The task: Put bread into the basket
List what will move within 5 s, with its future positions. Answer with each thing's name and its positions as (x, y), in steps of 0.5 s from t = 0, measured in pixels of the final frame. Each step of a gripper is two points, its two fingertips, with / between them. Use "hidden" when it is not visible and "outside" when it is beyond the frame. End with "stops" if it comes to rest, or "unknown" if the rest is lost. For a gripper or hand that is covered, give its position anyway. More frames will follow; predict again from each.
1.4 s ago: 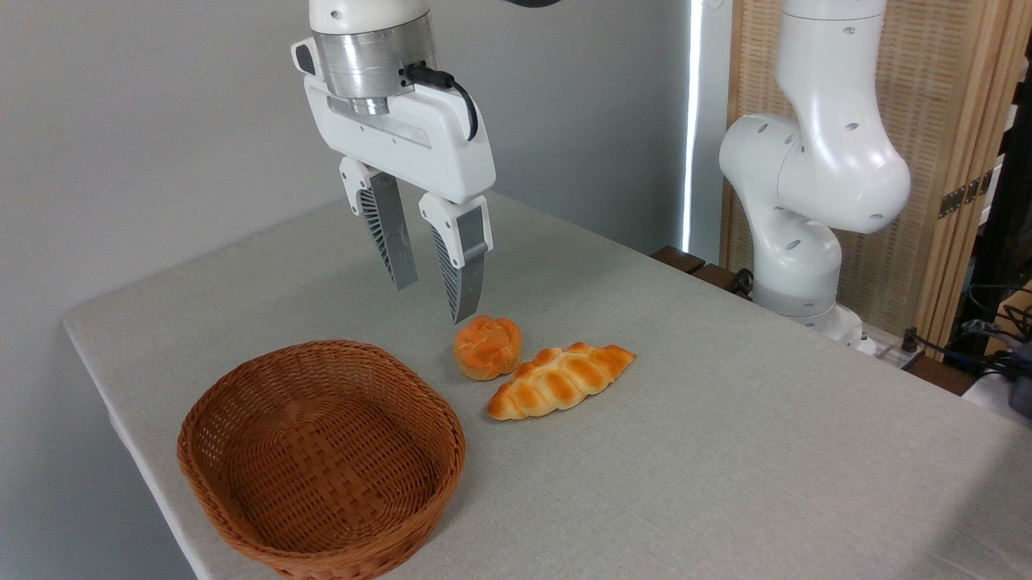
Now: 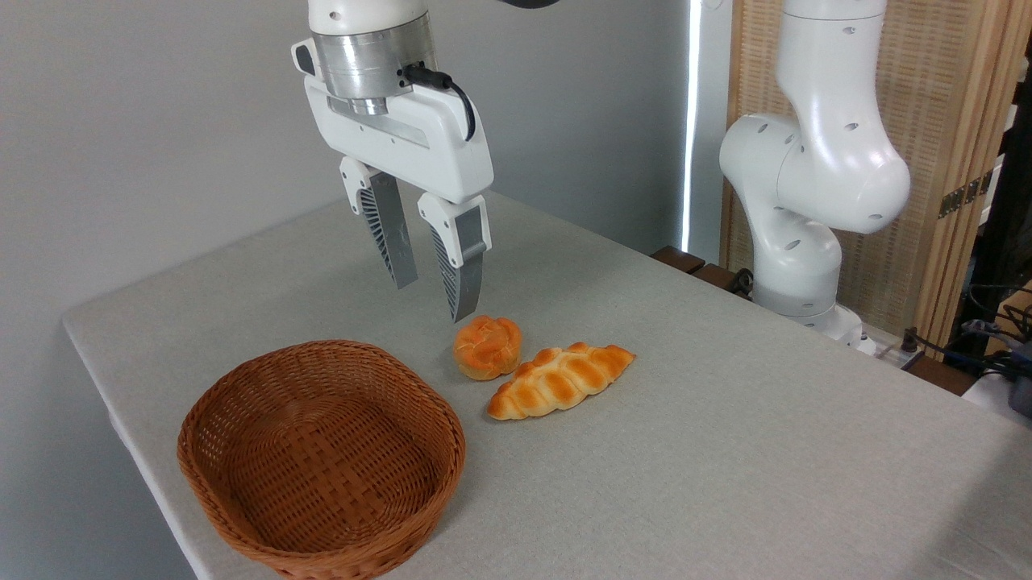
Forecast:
round orange bread roll: (487, 348) (487, 348) (487, 348) (487, 348) (487, 348) (487, 348) (487, 348) (487, 347) (484, 340) (467, 317) (425, 307)
white gripper with gray fingers: (406, 284)/(464, 317) (436, 288)/(474, 325) (462, 297)/(488, 339) (474, 312)/(496, 353) (475, 321)/(491, 357) (477, 329)/(488, 361) (479, 332)/(492, 363) (481, 335)/(490, 359) (481, 337)/(486, 345) (464, 313)/(470, 321) (424, 301)/(431, 309)

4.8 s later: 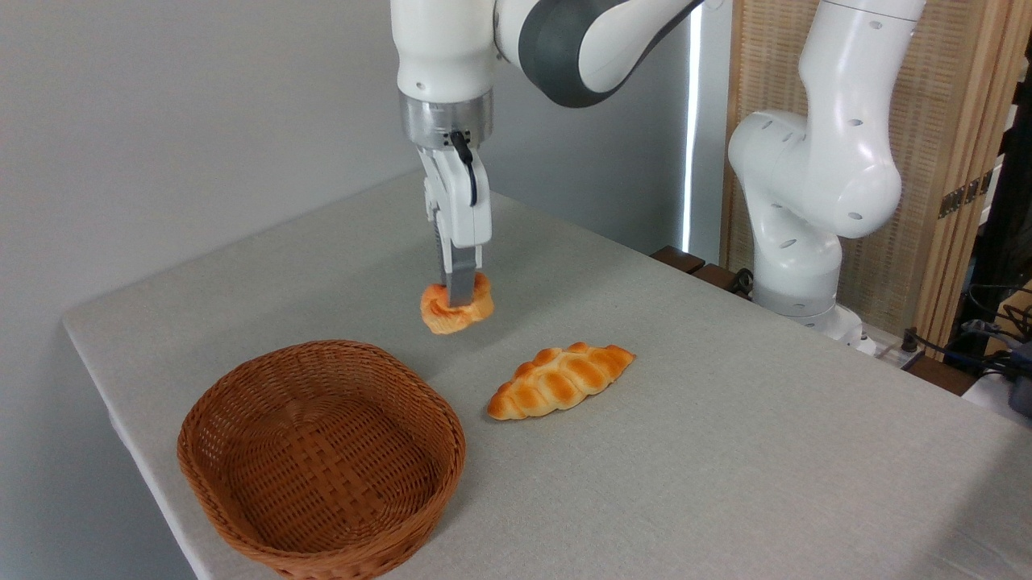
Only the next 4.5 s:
round orange bread roll: (456, 303) (379, 312) (311, 352) (318, 396) (343, 437) stops
white gripper with gray fingers: (455, 298)/(461, 306) (378, 306)/(386, 314) (310, 343)/(319, 352) (294, 350)/(304, 371) (289, 345)/(300, 379) (318, 307)/(340, 351) (362, 278)/(401, 326) (396, 280)/(449, 320) stops

